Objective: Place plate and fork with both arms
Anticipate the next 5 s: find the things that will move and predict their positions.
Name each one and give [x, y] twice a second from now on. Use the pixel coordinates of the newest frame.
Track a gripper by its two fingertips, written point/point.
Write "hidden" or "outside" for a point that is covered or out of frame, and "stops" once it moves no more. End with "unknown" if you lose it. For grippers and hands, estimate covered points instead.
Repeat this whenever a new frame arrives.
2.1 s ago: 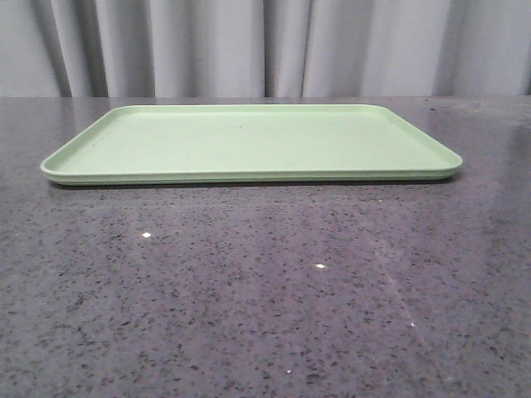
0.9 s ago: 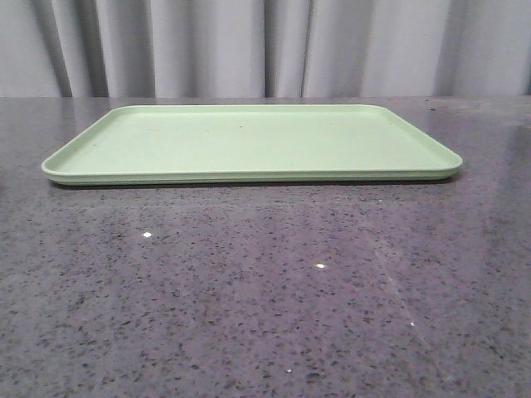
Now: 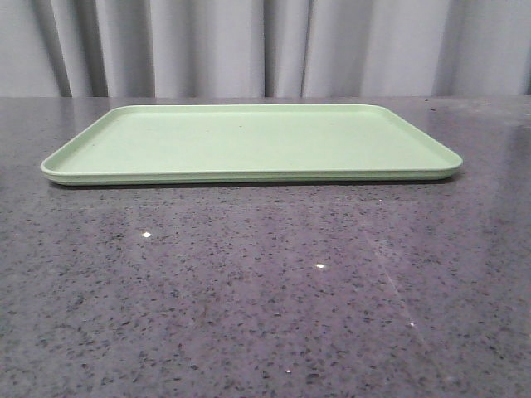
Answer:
pale pink plate: hidden [0, 46] [68, 35] [198, 60] [238, 112] [239, 128] [241, 133] stops
yellow plastic fork: hidden hidden [95, 35] [234, 62] [266, 113] [266, 130] stops
light blue plastic spoon: hidden hidden [63, 32] [198, 59] [235, 111] [234, 126] [235, 131] stops
robot's left gripper: outside outside outside [127, 46]/[129, 45] [159, 106]/[161, 104] [152, 112]/[169, 103] [133, 76]/[157, 66] outside outside outside outside
robot's right gripper: outside outside outside outside outside outside outside outside outside [300, 9]/[353, 14] [267, 76]/[315, 77]

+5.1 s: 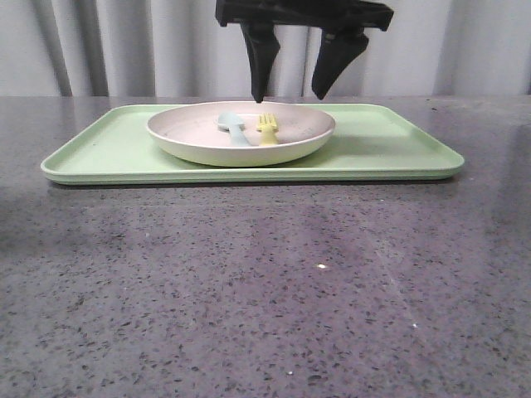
yellow plastic fork: [268, 133] [268, 133] [274, 129] [285, 122] [295, 115] [351, 94] [391, 95] [392, 135] [377, 146] stops
robot's right gripper: [266, 91]/[313, 91] [264, 118]/[311, 117] [261, 128]/[307, 127] [275, 136]/[288, 136] [285, 128]/[292, 127] [356, 88]/[363, 87] [391, 112]/[399, 112] [382, 117]/[398, 116] [375, 113]/[403, 112] [398, 63]/[430, 65] [460, 7]/[496, 13]

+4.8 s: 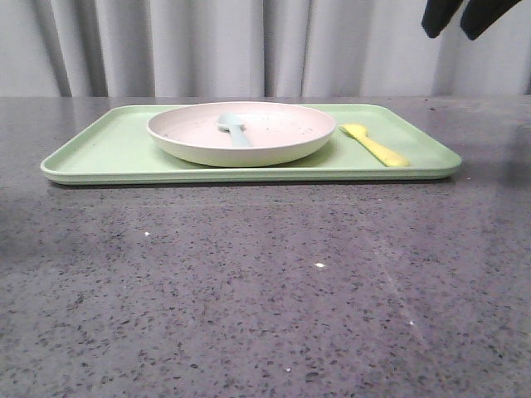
robot's right gripper: [435, 24]/[469, 28] [498, 8]/outside outside outside stops

